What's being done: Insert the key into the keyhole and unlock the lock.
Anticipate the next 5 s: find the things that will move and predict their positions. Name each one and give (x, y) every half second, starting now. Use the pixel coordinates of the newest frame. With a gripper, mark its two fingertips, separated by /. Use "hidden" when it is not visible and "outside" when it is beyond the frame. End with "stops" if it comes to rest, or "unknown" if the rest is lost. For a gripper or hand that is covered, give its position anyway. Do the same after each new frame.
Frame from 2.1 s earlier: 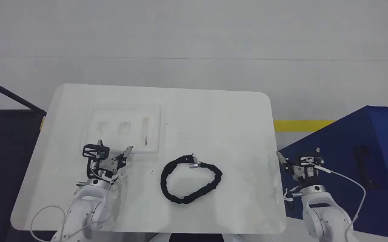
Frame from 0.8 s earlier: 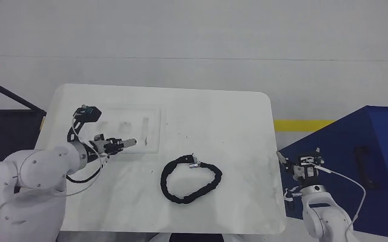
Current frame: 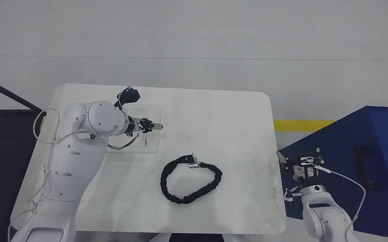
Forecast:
robot's left gripper: (131, 129)/(163, 126) (128, 127)/(161, 131) (137, 132)/(160, 137) (138, 137)/(153, 141) (139, 137)/(151, 140) (142, 138)/(146, 139) (138, 134)/(149, 137) (143, 136)/(147, 137) (144, 136)/(145, 136) (137, 135)/(151, 140) (140, 139)/(148, 142)

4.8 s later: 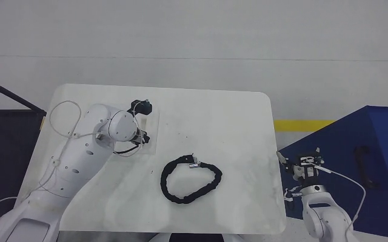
key with black head: (143, 142) (143, 142) (141, 139) (138, 140) (134, 138) (132, 139) (134, 137) (138, 131) (127, 131) stops
robot's left gripper: (141, 138)/(149, 141) (144, 140)/(144, 140) (142, 135)/(142, 135) (138, 137)/(139, 137) (138, 129)/(138, 129) (133, 136)/(134, 136) (139, 134)/(140, 134) (143, 131)/(143, 131) (130, 128)/(130, 128) stops
robot's right gripper: (275, 153)/(314, 148) (275, 153)/(314, 148) (275, 153)/(314, 148) (275, 153)/(314, 148) (275, 153)/(314, 148) (275, 153)/(314, 148) (275, 153)/(314, 148) (275, 153)/(314, 148) (275, 153)/(314, 148) (275, 153)/(314, 148) (219, 172)/(249, 139)

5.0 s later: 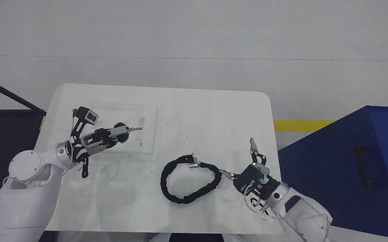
black chain lock with silver cylinder: (190, 178) (190, 178) (190, 178) (190, 178) (190, 178) (190, 178) (190, 178) (190, 178) (185, 181) (182, 184) (193, 178)
robot's right gripper: (219, 172)/(249, 139) (196, 176)/(219, 142) (192, 192)/(209, 160) (192, 191)/(207, 158) (201, 192)/(214, 158) (201, 188)/(212, 158) (203, 179)/(210, 162) (206, 169)/(207, 169) (195, 169)/(195, 168) (190, 174)/(190, 173) (185, 172)/(184, 172)

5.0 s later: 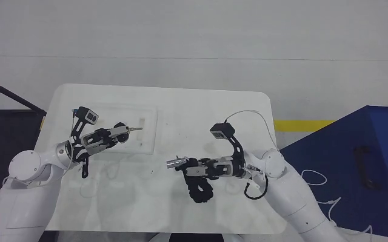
key with black head: (127, 131) (127, 131) (127, 131) (130, 132) (132, 135) (135, 139) (139, 145) (144, 147) (147, 147) stops
black chain lock with silver cylinder: (193, 178) (187, 160) (190, 160) (190, 154) (188, 155) (186, 157) (183, 160) stops
robot's left gripper: (129, 128)/(129, 128) (129, 128)/(129, 128) (129, 128)/(129, 128) (133, 129)/(133, 129) (136, 135)/(136, 134) (136, 137)/(136, 136) (142, 144)/(142, 144) (148, 145)/(148, 145) stops
robot's right gripper: (185, 172)/(184, 172) (190, 155)/(189, 155) (190, 155)/(189, 155) (186, 146)/(186, 146) (184, 149)/(184, 149) (183, 152)/(183, 152) (181, 155)/(180, 155) stops

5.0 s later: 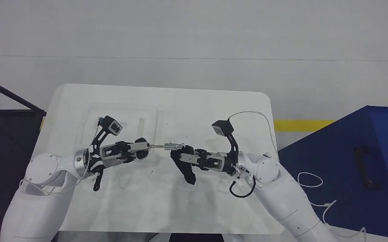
key with black head: (147, 148) (146, 148) (144, 149) (142, 150) (140, 153) (142, 155) (144, 157) (146, 159) (145, 162) stops
black chain lock with silver cylinder: (182, 161) (182, 163) (182, 165) (182, 166) (182, 166) (181, 167) (181, 169) (180, 170) (180, 173) (179, 176) (179, 176)
robot's left gripper: (150, 145)/(150, 145) (151, 145)/(151, 145) (152, 145)/(152, 145) (145, 148)/(145, 148) (143, 151)/(143, 151) (147, 154)/(147, 154) (148, 155)/(148, 155) (150, 157)/(150, 157) (150, 162)/(150, 162) (147, 163)/(147, 163) (148, 166)/(148, 166)
robot's right gripper: (179, 157)/(179, 157) (178, 158)/(178, 158) (179, 159)/(179, 159) (178, 164)/(178, 163) (179, 163)/(178, 163) (177, 166)/(177, 165) (176, 168)/(176, 167) (176, 167)/(176, 167) (175, 170)/(175, 170) (174, 174)/(174, 174) (174, 175)/(174, 175)

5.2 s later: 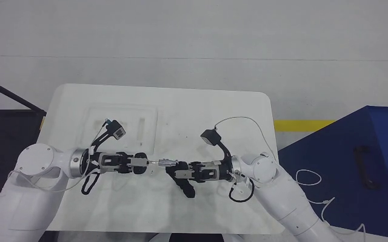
key with black head: (146, 163) (147, 163) (149, 163) (150, 163) (150, 163) (152, 163) (151, 165) (151, 166) (150, 166) (151, 167) (153, 170)
robot's left gripper: (150, 163)/(150, 163) (154, 163)/(153, 163) (153, 163)/(153, 163) (153, 163)/(153, 163) (153, 163)/(153, 163) (157, 164)/(157, 164) (154, 165)/(154, 165) (156, 166)/(156, 166) (156, 162)/(156, 163) (158, 163)/(158, 163) (162, 169)/(162, 170)

